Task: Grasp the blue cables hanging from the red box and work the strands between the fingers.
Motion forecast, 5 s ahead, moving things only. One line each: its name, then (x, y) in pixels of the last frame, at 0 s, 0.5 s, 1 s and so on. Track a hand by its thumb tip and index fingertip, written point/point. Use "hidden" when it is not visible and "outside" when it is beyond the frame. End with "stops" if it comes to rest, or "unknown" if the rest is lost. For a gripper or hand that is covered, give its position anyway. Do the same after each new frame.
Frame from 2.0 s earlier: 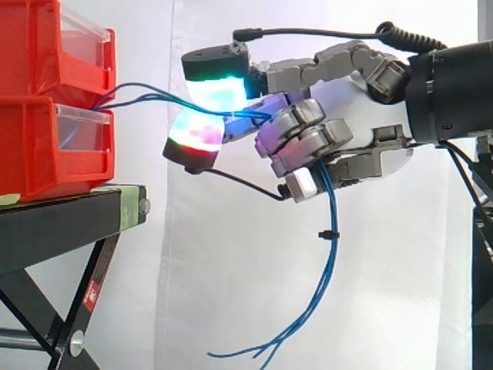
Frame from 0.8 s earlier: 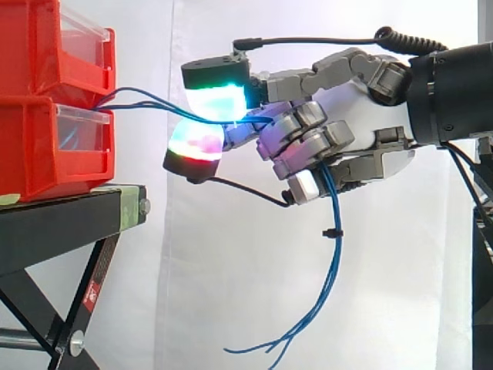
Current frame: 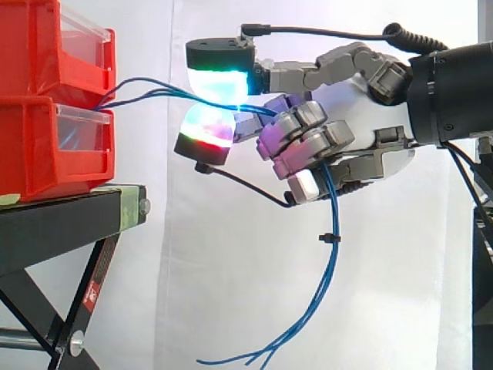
blue cable bundle: (246, 197) (259, 202) (257, 202) (245, 196) (242, 193) (240, 190) (243, 192) (244, 193) (242, 193) (246, 192) (250, 193)
five-fingered robot hand: (203, 88)/(204, 117) (206, 115)/(193, 138) (207, 117)/(193, 141) (201, 100)/(196, 126) (197, 96)/(199, 122) (196, 92)/(204, 120) (194, 92)/(208, 123) (198, 90)/(211, 121) (200, 84)/(210, 117) (197, 97)/(200, 124) (196, 105)/(193, 128)

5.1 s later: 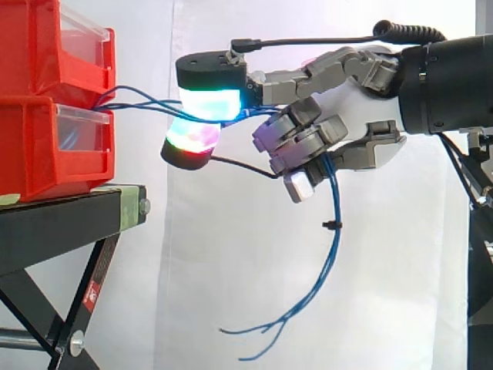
five-fingered robot hand: (196, 106)/(193, 129) (198, 108)/(194, 128) (199, 105)/(201, 124) (202, 113)/(195, 121) (204, 122)/(190, 119) (206, 125)/(187, 117) (205, 105)/(196, 115) (203, 85)/(205, 113) (202, 96)/(194, 118) (200, 107)/(184, 123) (201, 107)/(187, 117)

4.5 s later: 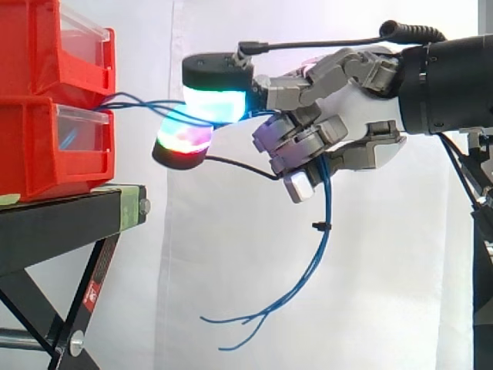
blue cable bundle: (244, 190) (244, 190) (244, 190) (244, 191) (246, 194) (247, 199) (246, 194) (239, 168) (237, 161) (243, 170) (250, 184)
five-fingered robot hand: (200, 107)/(184, 123) (201, 107)/(187, 117) (201, 106)/(190, 111) (201, 107)/(192, 107) (201, 119)/(191, 114) (206, 135)/(191, 131) (203, 116)/(193, 113) (203, 60)/(185, 63) (209, 33)/(189, 39) (217, 58)/(191, 52) (225, 108)/(188, 81)

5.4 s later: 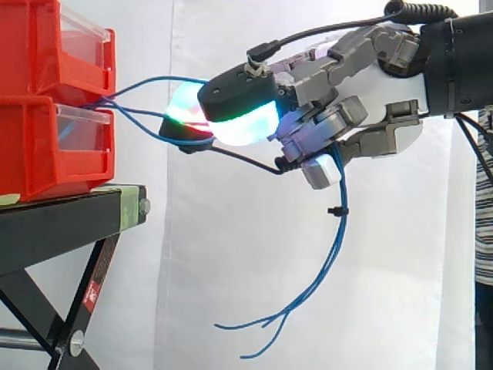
blue cable bundle: (253, 187) (257, 189) (255, 189) (256, 190) (255, 190) (252, 188) (253, 189) (254, 188) (255, 194) (257, 198) (257, 199)
five-fingered robot hand: (231, 132)/(187, 99) (220, 105)/(192, 112) (220, 55)/(211, 104) (217, 53)/(222, 95) (213, 62)/(217, 97) (208, 66)/(216, 99) (209, 81)/(217, 111) (207, 94)/(217, 119) (208, 101)/(217, 126) (208, 105)/(218, 131) (209, 106)/(218, 131)

